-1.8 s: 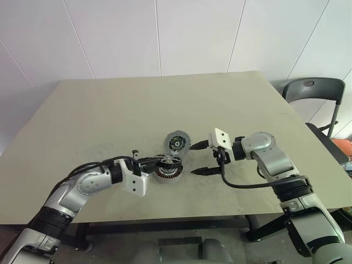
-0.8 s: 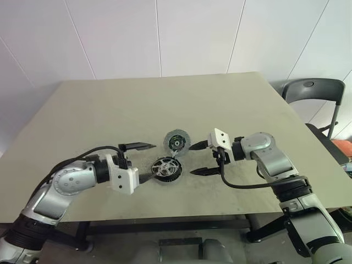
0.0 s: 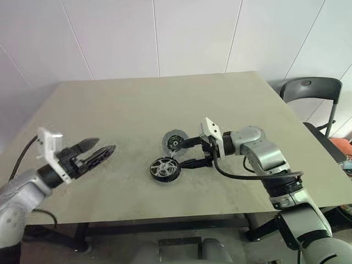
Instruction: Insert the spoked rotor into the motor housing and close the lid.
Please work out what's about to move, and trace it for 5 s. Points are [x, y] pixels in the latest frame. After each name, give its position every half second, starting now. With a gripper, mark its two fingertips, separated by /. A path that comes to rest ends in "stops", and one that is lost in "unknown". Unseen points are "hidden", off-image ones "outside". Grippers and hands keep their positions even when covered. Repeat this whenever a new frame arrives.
left gripper: [100, 139]/[115, 146] [102, 156]/[116, 159] [110, 170]/[123, 183] [114, 173]/[128, 191] [114, 174]/[127, 191] [114, 174]/[126, 191] [114, 174]/[127, 191] [115, 174]/[128, 192] stops
right gripper: [177, 146]/[178, 165] [176, 173]/[178, 178] [168, 179]/[169, 182] [164, 177]/[166, 179] [160, 166]/[164, 175] [158, 159]/[165, 177] [160, 165]/[165, 182] [158, 175]/[160, 177] [153, 175]/[154, 177] [141, 173]/[143, 175] [133, 170]/[135, 172]

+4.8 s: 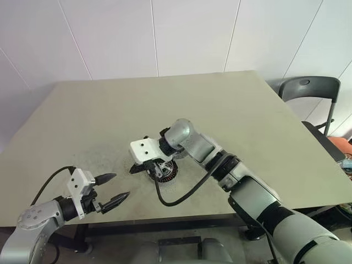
right gripper: [129, 171]/[131, 173] [139, 165]/[141, 167] [150, 157]/[152, 160] [156, 163]/[158, 166] [162, 169]/[164, 172] [164, 173]/[166, 175] [165, 172]/[167, 175] [171, 171]/[173, 174] [154, 167]/[156, 169] [153, 169]/[155, 172] [155, 155]/[161, 163]

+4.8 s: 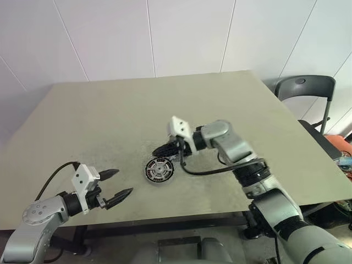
spoked rotor: [159, 169] [159, 169] [158, 169] [157, 168] [156, 168] [154, 168] [154, 169] [154, 169] [154, 169] [151, 168] [154, 169]
motor housing with copper coils: [159, 171] [159, 171] [158, 171] [157, 170] [156, 169] stops
round gray motor lid: [179, 147] [179, 147] [178, 147] [179, 149] [181, 153] [182, 155] [180, 154] [180, 154] [176, 152] [159, 150] [161, 156]
right gripper: [152, 153]/[153, 155] [159, 158]/[172, 174] [164, 164]/[179, 179] [166, 162]/[177, 175] [159, 160]/[169, 174] [146, 149]/[157, 170] [172, 136]/[176, 153] [201, 141]/[200, 147] [188, 158]/[189, 160] [164, 156]/[165, 158] [168, 161]/[169, 163]

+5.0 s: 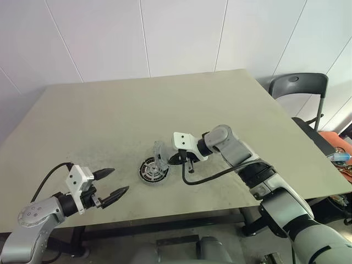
round gray motor lid: [161, 156] [161, 154] [161, 153] [159, 155] [153, 160] [153, 161] [153, 160] [153, 162] [152, 165] stops
left gripper: [115, 169]/[129, 186] [115, 169]/[129, 186] [115, 169]/[129, 186] [114, 167]/[129, 184] [114, 166]/[129, 183] [111, 170]/[125, 188] [107, 168]/[122, 186] [108, 168]/[123, 185] [110, 168]/[125, 185] stops
right gripper: [168, 161]/[169, 163] [170, 146]/[170, 160] [170, 140]/[169, 154] [160, 148]/[161, 151] [152, 162]/[153, 165] [155, 152]/[153, 162] [153, 148]/[148, 167] [151, 150]/[147, 170] [151, 152]/[147, 172] [150, 155]/[148, 174] [151, 155]/[149, 175]

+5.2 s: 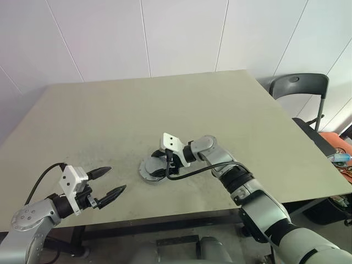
left gripper: [112, 167]/[127, 185] [112, 167]/[127, 184] [112, 166]/[127, 184] [123, 158]/[130, 165] [144, 158]/[145, 160] [145, 161]/[147, 163] [146, 162]/[147, 164] [146, 162]/[147, 164] [146, 162]/[147, 164] [146, 162]/[146, 164] [144, 160]/[145, 161]
right gripper: [151, 156]/[150, 175] [151, 156]/[150, 175] [150, 156]/[151, 175] [152, 156]/[151, 175] [151, 156]/[151, 175] [153, 156]/[151, 175] [164, 136]/[159, 152] [174, 158]/[183, 161] [164, 166]/[175, 171] [164, 169]/[169, 172] [162, 168]/[167, 170]

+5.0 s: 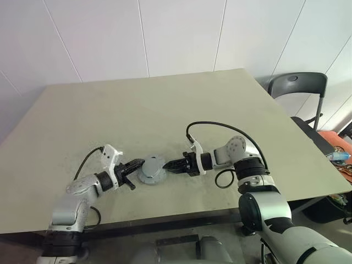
motor housing with copper coils: [152, 171] [151, 174] [155, 174] [154, 167] [148, 166] [145, 164] [140, 168] [140, 167] [142, 167] [138, 165] [116, 150]
round gray motor lid: [152, 169] [150, 172] [154, 172] [152, 165] [146, 164] [144, 162] [139, 166] [140, 166] [142, 166] [138, 164] [115, 149]
left gripper: [144, 160]/[145, 161] [117, 150]/[118, 150] [129, 172]/[128, 177] [130, 174]/[131, 180] [129, 170]/[132, 178] [130, 164]/[133, 175] [134, 160]/[132, 173] [135, 161]/[132, 173] [136, 162]/[133, 174] [131, 160]/[129, 172] [108, 147]/[109, 162]
right gripper: [162, 168]/[167, 170] [161, 166]/[166, 169] [163, 161]/[168, 164] [162, 153]/[167, 157] [155, 151]/[161, 156] [151, 147]/[157, 152] [145, 150]/[152, 154] [145, 148]/[152, 153] [146, 149]/[153, 154] [150, 147]/[158, 151] [164, 144]/[173, 137]

